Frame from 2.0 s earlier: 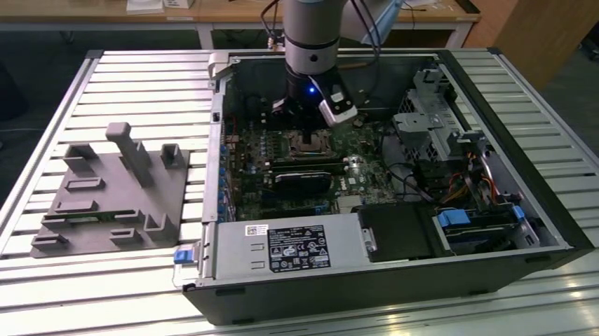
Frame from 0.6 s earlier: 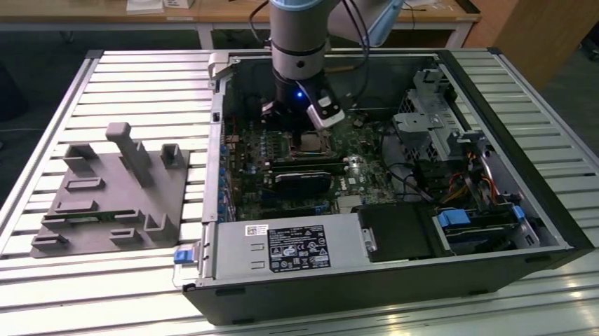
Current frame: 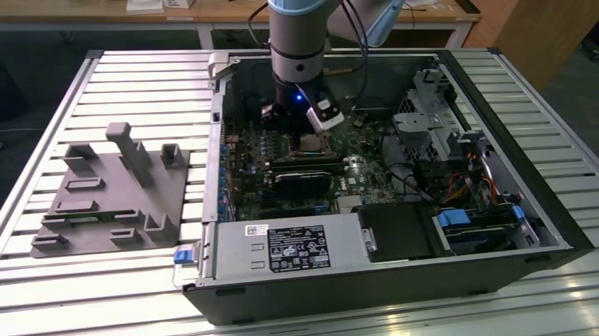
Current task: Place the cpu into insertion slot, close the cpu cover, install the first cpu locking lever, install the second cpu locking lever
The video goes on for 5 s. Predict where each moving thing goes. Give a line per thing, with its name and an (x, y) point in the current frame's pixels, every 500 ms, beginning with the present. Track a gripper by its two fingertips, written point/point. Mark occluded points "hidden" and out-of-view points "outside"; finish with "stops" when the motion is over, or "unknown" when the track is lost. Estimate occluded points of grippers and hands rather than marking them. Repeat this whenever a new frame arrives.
gripper: (298, 148)/(297, 148) (298, 148)/(297, 148) (298, 148)/(298, 148) (299, 148)/(298, 148) (299, 148)/(298, 148) (299, 144)/(299, 144) (299, 143)/(299, 143) (305, 142)/(305, 142) (313, 141)/(312, 142) (314, 140)/(314, 140) (315, 136)/(314, 136)

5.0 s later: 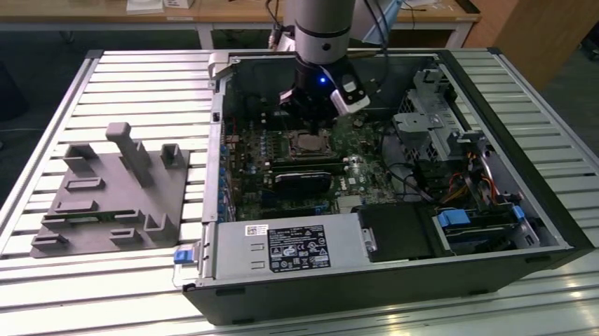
gripper: (315, 136)/(314, 136) (315, 131)/(315, 131) (315, 130)/(315, 130) (315, 130)/(315, 130) (315, 130)/(315, 130) (313, 130)/(312, 130) (305, 130)/(305, 130) (296, 131)/(296, 131) (288, 131)/(288, 131) (283, 131)/(283, 131) (281, 130)/(280, 130)

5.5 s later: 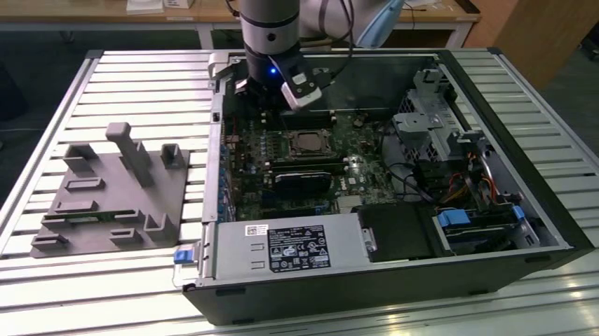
second metal cpu locking lever: (282, 119) (282, 119) (282, 119) (282, 119) (282, 119) (282, 118) (284, 117) (288, 117) (297, 120) (303, 123) (303, 123)
gripper: (279, 126)/(278, 126) (277, 123)/(277, 123) (275, 119)/(275, 119) (274, 117)/(274, 117) (274, 116)/(274, 116) (275, 117)/(275, 117) (280, 116)/(279, 116) (285, 116)/(285, 116) (291, 116)/(290, 116) stops

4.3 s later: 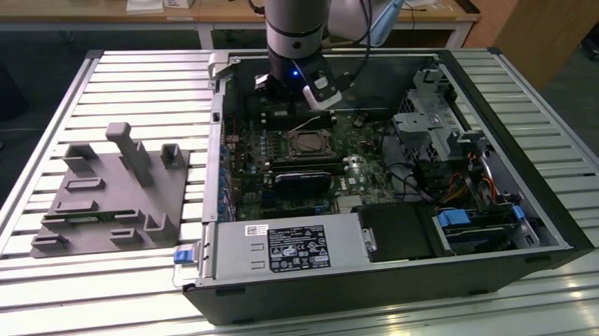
gripper: (294, 116)/(293, 116) (295, 116)/(295, 116) (296, 117)/(295, 117) (299, 117)/(299, 117) (301, 118)/(301, 118) (302, 121)/(302, 121) (304, 123)/(303, 123) (305, 124)/(305, 124) stops

